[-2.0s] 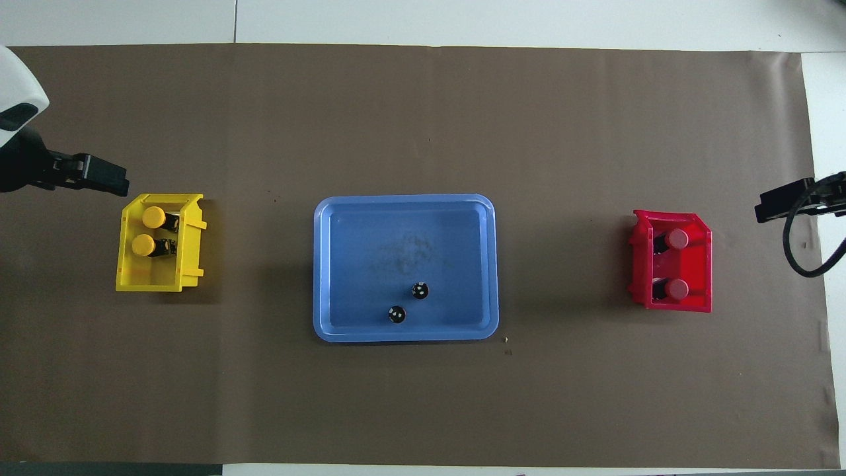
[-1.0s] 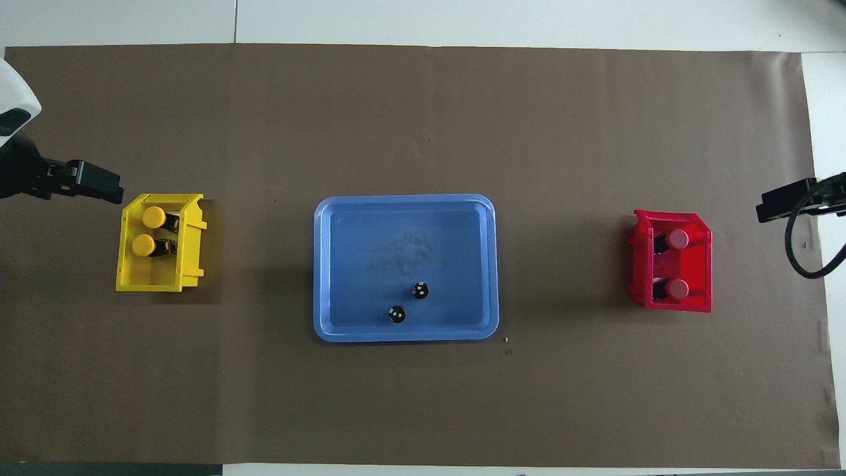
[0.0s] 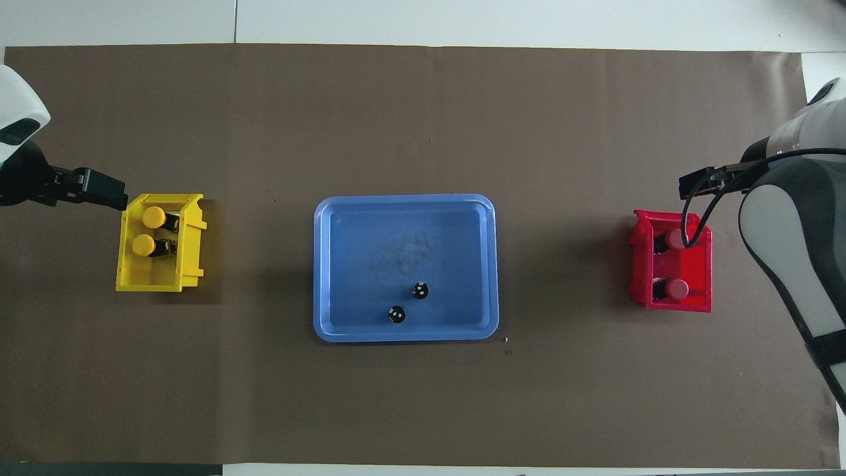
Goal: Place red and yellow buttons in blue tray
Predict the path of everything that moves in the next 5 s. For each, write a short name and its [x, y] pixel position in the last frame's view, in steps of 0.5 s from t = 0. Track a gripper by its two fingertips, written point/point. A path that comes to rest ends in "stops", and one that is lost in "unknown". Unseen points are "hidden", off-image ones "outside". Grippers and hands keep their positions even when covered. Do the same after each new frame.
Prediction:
red button: [671, 241] [671, 241] [671, 241] [671, 241] [671, 241] [676, 235] [617, 196] hidden hidden hidden hidden
robot's left gripper: [119, 201]/[52, 197] [121, 204]/[54, 200] [124, 214]/[58, 211] [124, 214]/[58, 211] [124, 214]/[58, 211] [147, 227]/[86, 224] [147, 224]/[95, 220] [157, 221]/[113, 218] [163, 232]/[120, 229] [162, 240]/[120, 237] [162, 241]/[120, 239]
robot's right gripper: [741, 187]/[684, 193] [717, 218]/[680, 221] [699, 229]/[664, 234] [693, 234]/[663, 238] [688, 236]/[665, 240] [694, 228]/[673, 233] [667, 175]/[641, 181] [507, 189]/[482, 193] [446, 216]/[424, 219] [437, 224]/[415, 227] [439, 231]/[418, 234]

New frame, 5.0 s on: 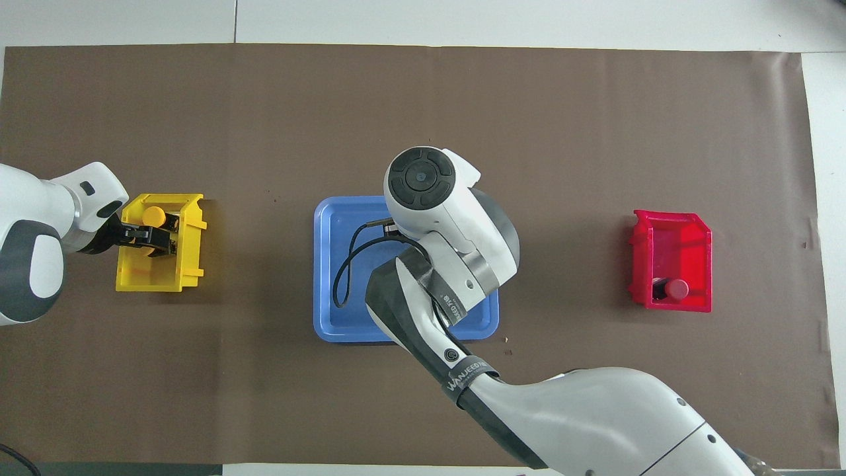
yellow button: [152, 246] [152, 246] [152, 246] [152, 246] [152, 246] [136, 237] [226, 232] [343, 230] [379, 235] [383, 229] [382, 227]
robot's left gripper: [162, 241]/[120, 239] [165, 244]/[123, 241] [166, 244]/[128, 242] [163, 244]/[134, 242] [162, 248]/[135, 247] [140, 234]/[116, 232] [264, 232]/[239, 232] [352, 228]/[330, 227] [384, 237]/[364, 233] [392, 229]/[371, 225] [392, 234]/[351, 227]
robot's right gripper: [439, 231]/[418, 234] [448, 223]/[412, 228] [584, 184]/[543, 188] [705, 251]/[670, 253] [720, 269]/[688, 270] [700, 279]/[671, 282] [694, 281]/[668, 284] [681, 280]/[655, 284] [689, 279]/[662, 284] [697, 278]/[669, 283] [689, 282]/[662, 287]

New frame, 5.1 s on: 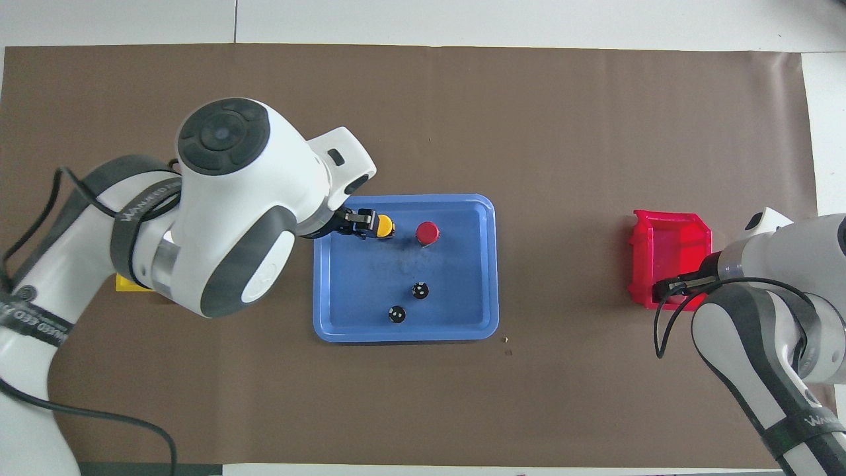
red button: [671, 288] [672, 288] [679, 277] [555, 222] [489, 215] [475, 226] [468, 235] stops
yellow button: hidden [160, 218] [160, 218] [160, 218] [160, 218] [160, 218] [160, 218] [160, 218] [160, 218] [209, 219] [269, 220]
robot's left gripper: [357, 229]/[312, 224] [154, 202]/[94, 204] [147, 189]/[103, 191] [165, 201]/[126, 202] [161, 208]/[123, 210] [165, 214]/[128, 216] [168, 213]/[135, 215] [173, 212]/[143, 214] [169, 212]/[148, 213] [162, 196]/[135, 196] [281, 211]/[256, 213]
robot's right gripper: [688, 284]/[661, 289] [683, 288]/[662, 292] [699, 271]/[676, 275] [589, 208]/[563, 209] [500, 210]/[476, 209] [487, 223]/[465, 222] [481, 231]/[458, 231] [506, 213]/[456, 212] [673, 174]/[607, 168] [843, 201]/[767, 195] outside/[785, 203]

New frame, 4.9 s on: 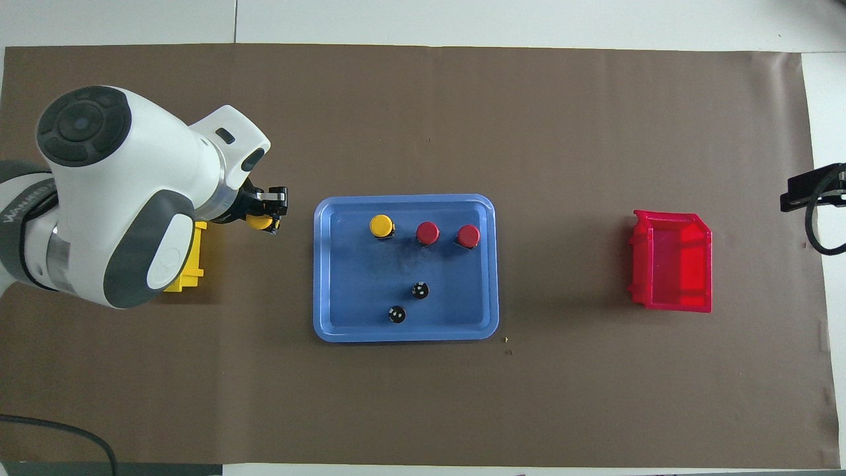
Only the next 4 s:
yellow button: [263, 219] [306, 226] [345, 233] stops
robot's left gripper: [274, 210]/[249, 212] [316, 216]/[292, 216] [355, 225]/[333, 226] [358, 223]/[337, 226] [358, 223]/[336, 225] [360, 221]/[334, 225] [356, 216]/[325, 222] [230, 189]/[167, 197] [132, 186]/[66, 181]
robot's right gripper: outside/[788, 203] outside/[774, 209] outside/[776, 220] outside/[776, 220] outside/[775, 220] outside/[775, 220] outside/[774, 220] [840, 217]/[765, 215] [833, 212]/[758, 212]

